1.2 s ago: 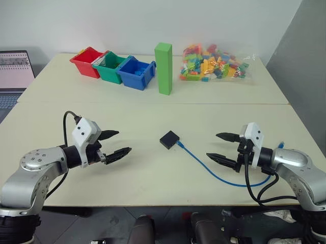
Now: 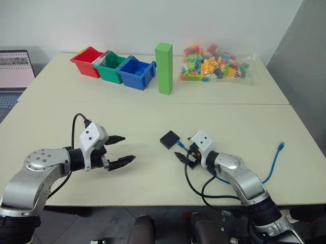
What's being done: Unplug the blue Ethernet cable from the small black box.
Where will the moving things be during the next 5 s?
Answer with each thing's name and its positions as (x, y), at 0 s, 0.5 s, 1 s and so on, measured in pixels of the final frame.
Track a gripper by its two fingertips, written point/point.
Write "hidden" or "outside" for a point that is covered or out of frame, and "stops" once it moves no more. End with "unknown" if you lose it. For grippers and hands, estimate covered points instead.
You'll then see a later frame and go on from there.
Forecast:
small black box: (170, 140) (170, 140) (165, 142) (154, 145) (151, 146) (150, 148) (152, 152) (153, 155) stops
blue Ethernet cable: (233, 184) (234, 184) (234, 177) (232, 166) (230, 164) (229, 165) (231, 167) stops
left gripper: (126, 138)/(135, 157) (131, 143)/(141, 161) (139, 144)/(147, 158) (150, 144)/(154, 152) (153, 143)/(155, 148) (152, 145)/(154, 150) (153, 149)/(155, 155) (154, 151)/(155, 158) stops
right gripper: (187, 138)/(174, 152) (182, 139)/(176, 146) (175, 138)/(174, 142) (163, 136)/(164, 141) (159, 136)/(160, 141) (162, 131)/(163, 147) (165, 135)/(163, 154) (166, 141)/(162, 155) (166, 142)/(162, 153) (166, 144)/(162, 151) (166, 147)/(164, 151)

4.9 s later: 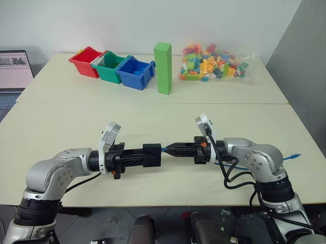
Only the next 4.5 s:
small black box: (152, 156) (152, 157) (152, 160) (152, 160) (152, 161) (149, 162) (144, 158) (143, 148) (133, 130) (121, 117)
blue Ethernet cable: (233, 167) (233, 169) (233, 171) (232, 170) (232, 170) (236, 168) (246, 162) (256, 151) (257, 152) (257, 154)
left gripper: (153, 152)/(154, 159) (153, 155)/(154, 161) (154, 158)/(154, 164) (154, 158)/(154, 163) (154, 158)/(154, 164) (151, 159)/(151, 166) (146, 155)/(148, 161) (145, 146)/(147, 151) (131, 127)/(139, 133) (115, 116)/(130, 120)
right gripper: (166, 147)/(164, 151) (166, 149)/(164, 154) (167, 152)/(165, 162) (166, 152)/(163, 159) (165, 153)/(163, 158) (172, 152)/(169, 157) (184, 138)/(182, 141) (193, 109)/(191, 109) (188, 114)/(181, 123) (178, 123)/(169, 140)

